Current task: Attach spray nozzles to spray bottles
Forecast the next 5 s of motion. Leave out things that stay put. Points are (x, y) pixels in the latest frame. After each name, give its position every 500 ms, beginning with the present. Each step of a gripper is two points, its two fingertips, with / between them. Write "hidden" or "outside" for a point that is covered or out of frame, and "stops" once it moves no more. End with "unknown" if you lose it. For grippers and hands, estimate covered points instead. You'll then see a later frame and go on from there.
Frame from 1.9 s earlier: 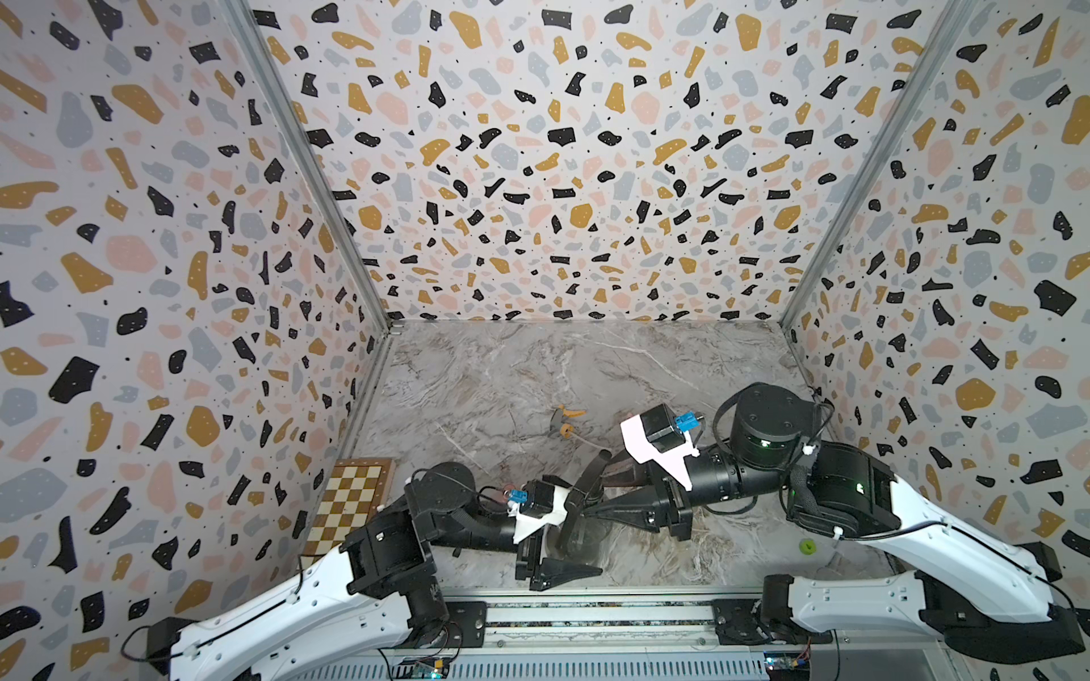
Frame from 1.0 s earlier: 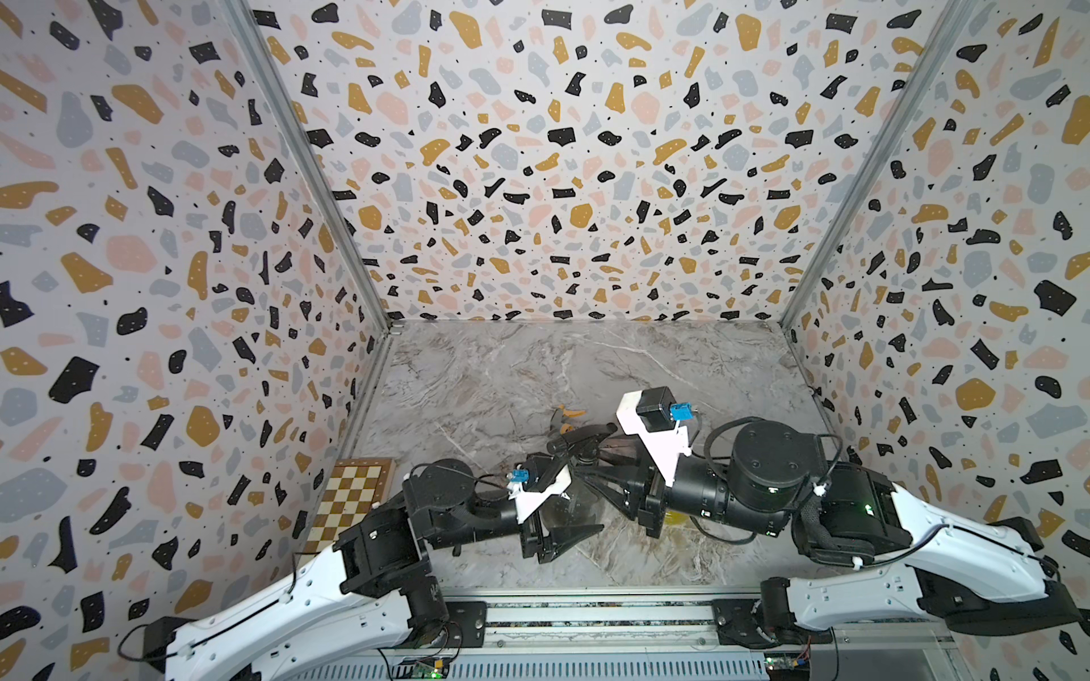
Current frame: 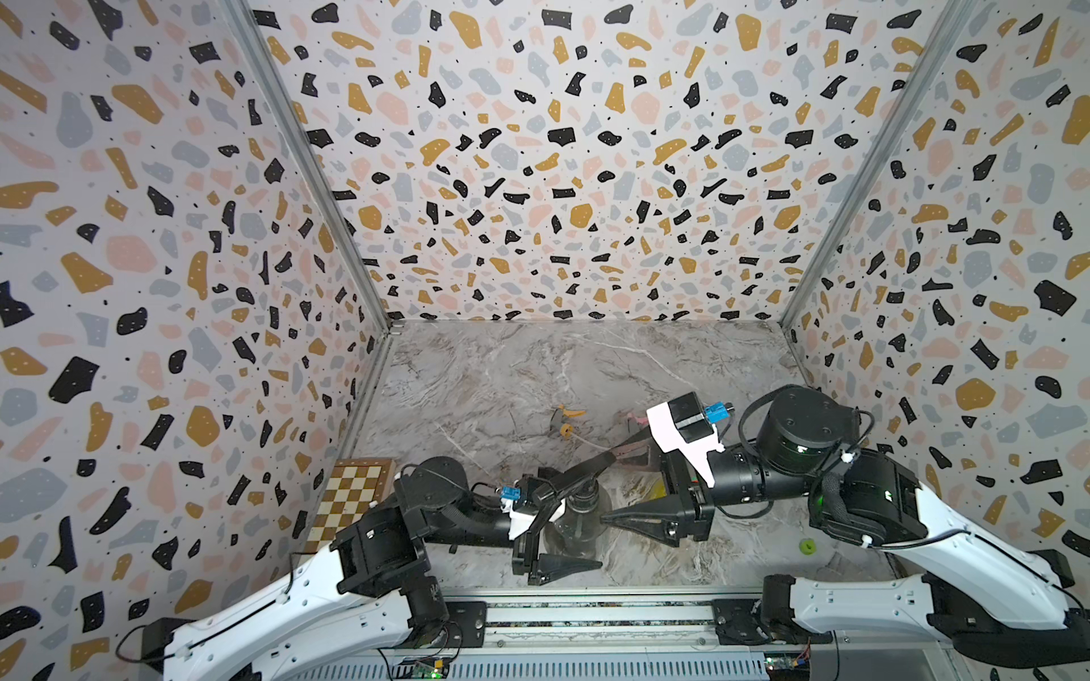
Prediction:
smoky gray bottle: (577, 523) (579, 524) (580, 524) (581, 523) (582, 498) (580, 483) (578, 478) (580, 499) (582, 513) (581, 500) (577, 477)
black spray nozzle: (582, 472) (586, 475) (587, 475) (588, 472) (586, 443) (582, 428) (579, 425) (586, 448) (590, 463) (585, 443) (584, 416)
robot's left gripper: (601, 501)/(599, 563) (604, 505)/(601, 568) (604, 505)/(601, 568) (604, 504)/(602, 565) (593, 470)/(605, 526) (582, 451)/(604, 498) (588, 457)/(605, 509) (602, 491)/(605, 551) (602, 493)/(605, 553) (594, 478)/(604, 535) (577, 449)/(602, 492)
robot's right gripper: (606, 516)/(597, 465) (596, 519)/(586, 476) (593, 514)/(585, 476) (590, 500)/(585, 475) (578, 473)/(582, 452) (567, 438)/(581, 426) (612, 504)/(620, 459) (600, 504)/(594, 460) (591, 497)/(586, 470) (573, 482)/(576, 461) (562, 430)/(578, 422)

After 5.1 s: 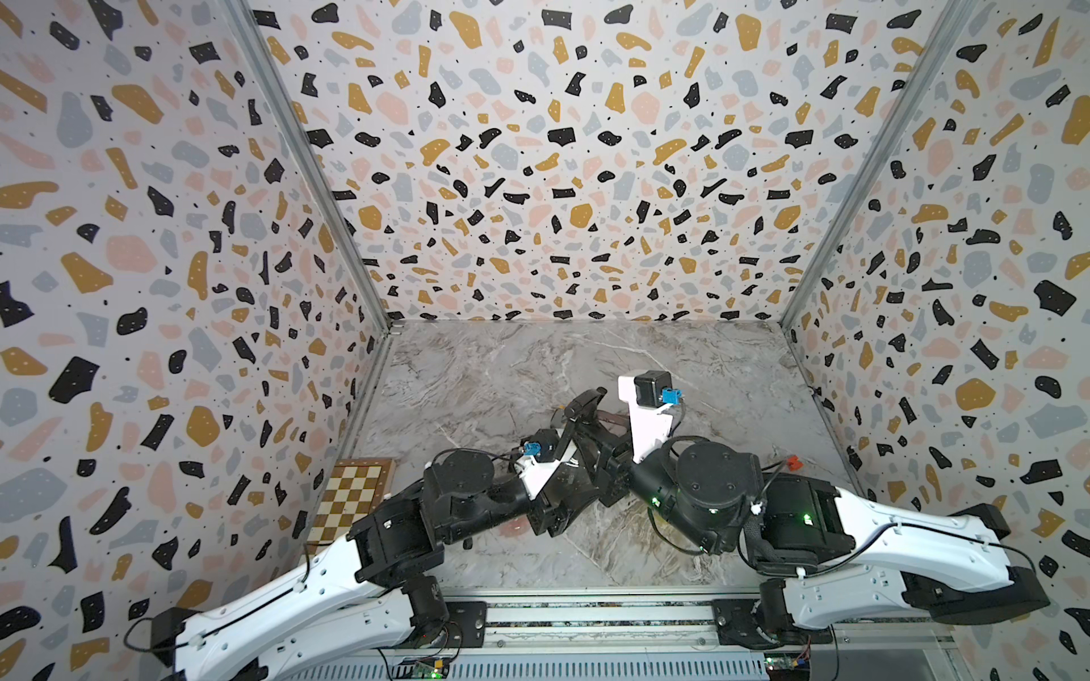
smoky gray bottle: (576, 472) (576, 472) (577, 486) (578, 501) (579, 516) (576, 465) (577, 458) (584, 509) (583, 502) (579, 480) (576, 465)
black spray nozzle: (584, 410) (572, 417) (578, 430) (584, 442) (589, 455) (588, 402) (577, 398) (593, 452) (593, 443) (589, 418) (588, 402)
robot's left gripper: (578, 449)/(602, 491) (585, 455)/(603, 506) (607, 507)/(604, 568) (608, 514)/(603, 576) (600, 488)/(605, 547) (579, 441)/(605, 481) (581, 437)/(606, 481) (605, 493)/(608, 552) (608, 506)/(606, 565) (592, 457)/(611, 505) (578, 438)/(606, 475)
robot's right gripper: (566, 429)/(583, 421) (618, 505)/(624, 458) (609, 519)/(598, 469) (601, 517)/(592, 486) (577, 491)/(578, 468) (565, 423)/(581, 416) (585, 493)/(604, 456) (613, 504)/(609, 454) (597, 499)/(594, 478) (568, 450)/(579, 435) (570, 420)/(588, 415)

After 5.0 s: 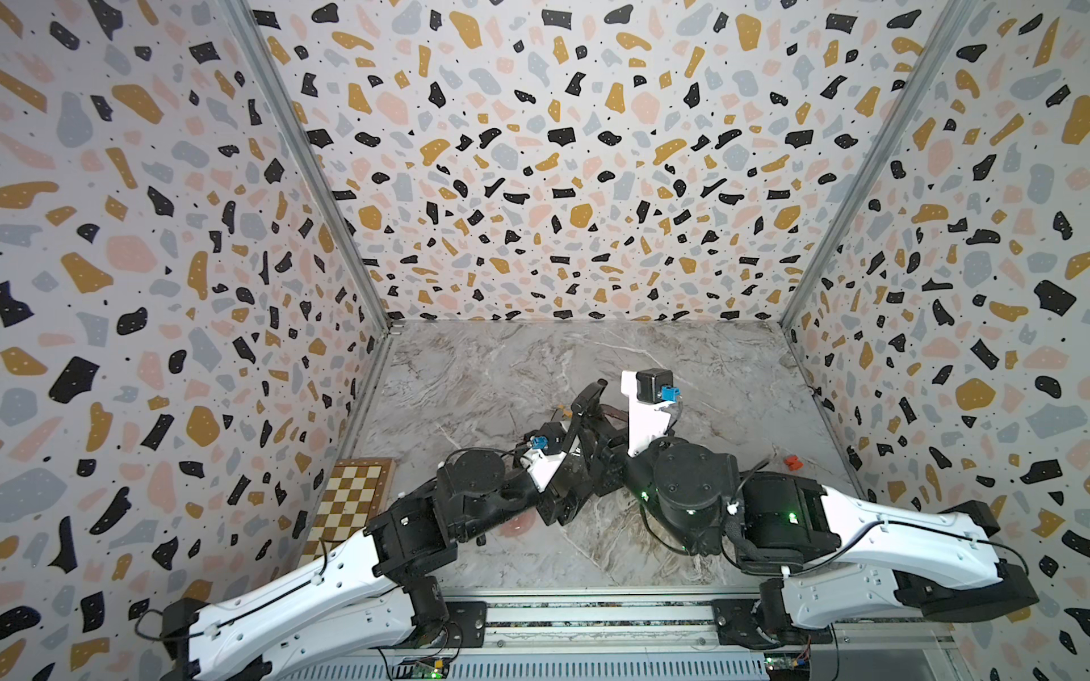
smoky gray bottle: (576, 465) (582, 478) (585, 526) (582, 541) (583, 528) (581, 488) (577, 474) (576, 505) (577, 528) stops
black spray nozzle: (588, 402) (584, 420) (592, 470) (598, 485) (593, 470) (584, 426) (578, 411) (579, 448) (585, 472) (588, 478) (582, 469)
robot's left gripper: (578, 438)/(606, 475) (590, 457)/(608, 507) (610, 512)/(605, 572) (609, 523)/(601, 584) (608, 515)/(603, 575) (593, 456)/(612, 504) (579, 434)/(607, 471) (593, 477)/(605, 529) (600, 516)/(597, 574) (596, 514)/(594, 573) (594, 507)/(596, 565)
robot's right gripper: (570, 420)/(588, 415) (630, 498)/(639, 455) (613, 516)/(604, 464) (604, 526)/(592, 486) (595, 510)/(588, 485) (566, 449)/(575, 433) (562, 421)/(585, 409) (602, 505)/(610, 455) (593, 523)/(590, 473) (589, 518)/(585, 481) (582, 503)/(580, 481)

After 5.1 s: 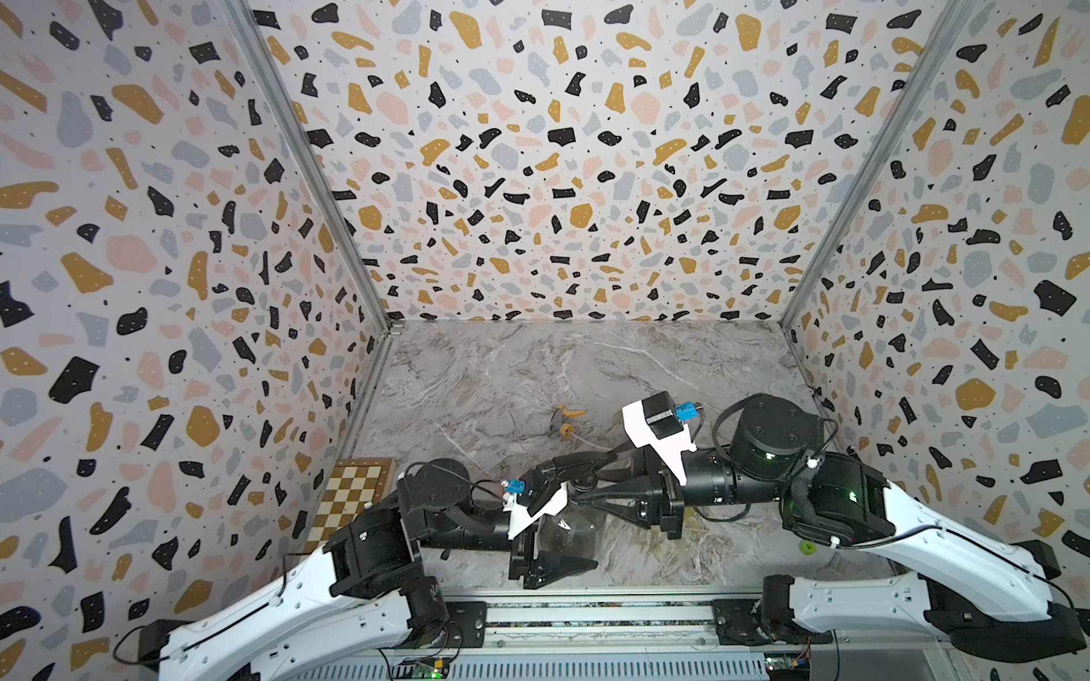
smoky gray bottle: (572, 526) (575, 510) (572, 526) (571, 545) (571, 553) (571, 524) (588, 478) (604, 436) (608, 406) (608, 390) (606, 388)
black spray nozzle: (581, 466) (577, 453) (581, 472) (588, 487) (589, 495) (593, 477) (610, 431) (618, 389) (615, 364) (610, 351) (606, 349)
robot's left gripper: (594, 503)/(597, 559) (586, 474)/(600, 525) (589, 508)/(591, 565) (594, 527)/(588, 587) (595, 533)/(588, 593) (576, 499)/(587, 564) (558, 471)/(582, 527) (511, 456)/(541, 512) (499, 460)/(529, 515) stops
robot's right gripper: (580, 499)/(579, 477) (575, 478)/(584, 449) (627, 496)/(628, 432) (562, 513)/(562, 468) (572, 501)/(571, 486) (585, 479)/(586, 468) (602, 445)/(606, 437) (620, 373)/(625, 370) (616, 352)/(621, 351) (601, 344)/(606, 342) (594, 342)/(613, 336)

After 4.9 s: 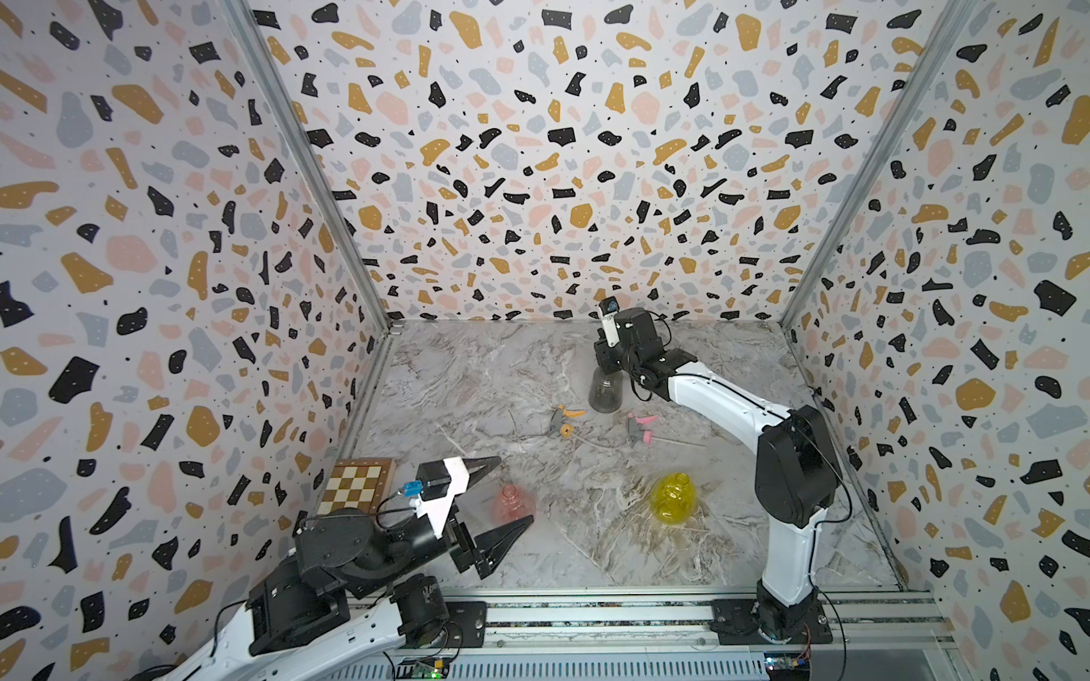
translucent pink bottle: (513, 509) (513, 509) (513, 509) (513, 509) (519, 509) (543, 518) (567, 527) (585, 534) (579, 531) (574, 529) (514, 490)
robot's left gripper: (502, 461)/(533, 516) (490, 454)/(526, 502) (451, 446)/(494, 482) (452, 448)/(495, 484) (458, 448)/(501, 486) (550, 475)/(575, 531) (594, 515)/(596, 582) (593, 518)/(593, 586) (591, 521)/(591, 578) (582, 518)/(584, 573) (526, 474)/(543, 526)
robot's right gripper: (595, 344)/(612, 339) (573, 362)/(598, 349) (503, 500)/(519, 474) (501, 495)/(510, 481) (512, 491)/(519, 479) (605, 503)/(610, 489) (627, 524)/(626, 506) (599, 503)/(599, 486) (599, 500)/(598, 482) (633, 434)/(642, 402) (585, 451)/(606, 440)

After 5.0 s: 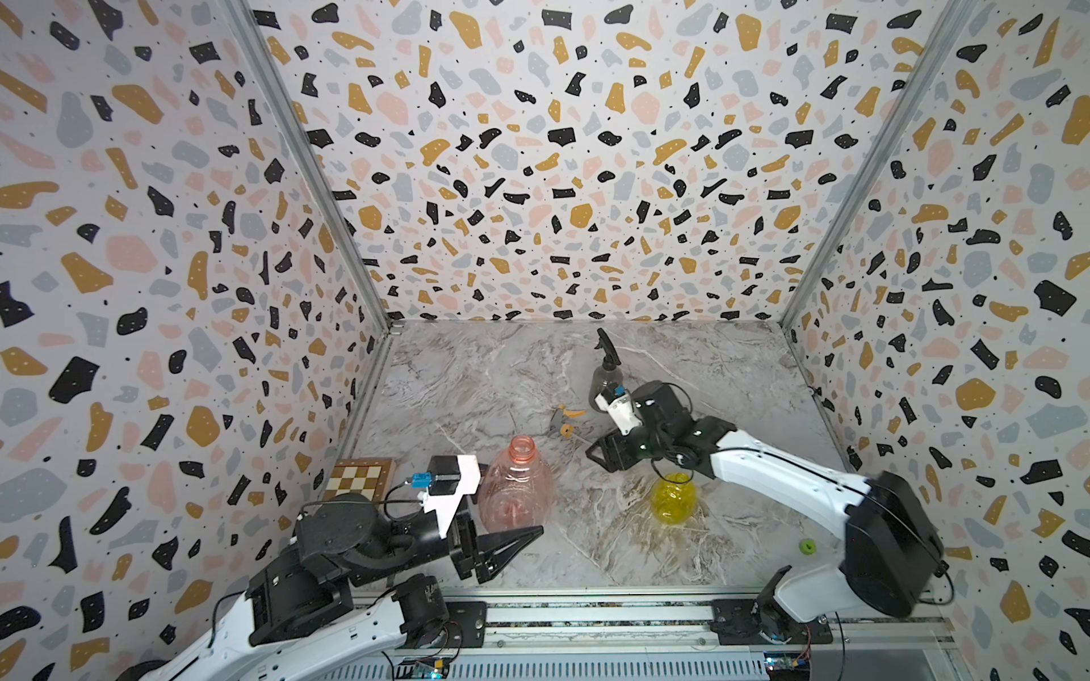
translucent pink bottle: (514, 490) (501, 492) (495, 493) (495, 491) (498, 488) (541, 494) (594, 504) (603, 508) (601, 508) (595, 507) (589, 504)
gray and yellow spray nozzle: (564, 421) (564, 421) hidden hidden (565, 393) (598, 378) (639, 358) (630, 354) (615, 365) (597, 393) (599, 421)
robot's left gripper: (526, 474)/(543, 526) (509, 476)/(529, 525) (501, 477)/(521, 525) (503, 477)/(523, 525) (503, 475)/(524, 521) (564, 478)/(581, 524) (610, 492)/(621, 542) (611, 492)/(620, 545) (607, 493)/(616, 547) (601, 485)/(612, 540) (596, 483)/(607, 539)
robot's right gripper: (585, 451)/(606, 440) (552, 426)/(571, 415) (550, 429)/(565, 418) (547, 427)/(556, 420) (546, 400)/(555, 394) (629, 402)/(635, 393) (669, 378)/(669, 363) (627, 388)/(626, 371) (633, 390)/(630, 370) (609, 424)/(607, 405) (608, 452)/(607, 433)

